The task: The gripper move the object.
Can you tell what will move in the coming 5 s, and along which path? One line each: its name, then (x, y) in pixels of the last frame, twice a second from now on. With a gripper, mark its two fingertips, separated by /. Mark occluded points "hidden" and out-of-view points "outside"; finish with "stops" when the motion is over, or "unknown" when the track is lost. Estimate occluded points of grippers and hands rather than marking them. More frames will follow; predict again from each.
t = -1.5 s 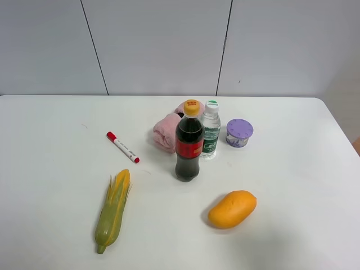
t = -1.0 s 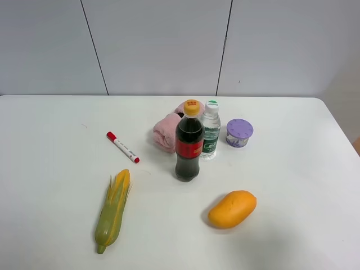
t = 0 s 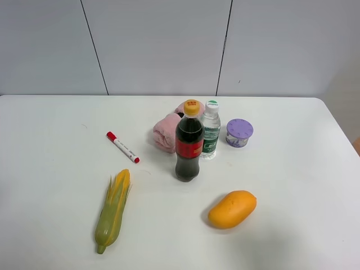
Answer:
corn cob with green husk: (113, 211) (113, 211) (113, 211) (113, 211) (113, 211) (113, 211) (112, 208) (111, 205) (103, 171) (94, 78) (164, 38)
black robot gripper: outside outside (59, 159)/(92, 170) (69, 171)/(100, 182) (82, 187)/(110, 196) (95, 203)/(120, 211) (100, 205)/(122, 213) (101, 202)/(120, 209) (93, 168)/(111, 176) (80, 75)/(99, 86) (150, 31)/(168, 46)

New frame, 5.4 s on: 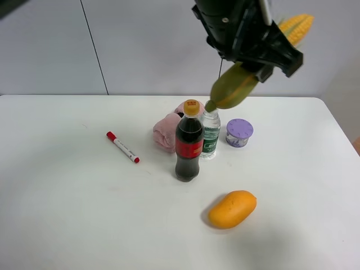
corn cob with green husk: (258, 64) (309, 86) (301, 119) (286, 146) (277, 156) (270, 160) (261, 154) (253, 153) (252, 163) (252, 166) (252, 166)
black robot gripper: (247, 57)/(263, 79) (297, 83)/(309, 105) (290, 117)/(299, 136) (275, 143)/(282, 161) (267, 152)/(274, 170) (261, 156)/(267, 173) (252, 150)/(258, 167) (245, 149)/(251, 166) (244, 157)/(252, 174) (257, 129)/(275, 143) outside

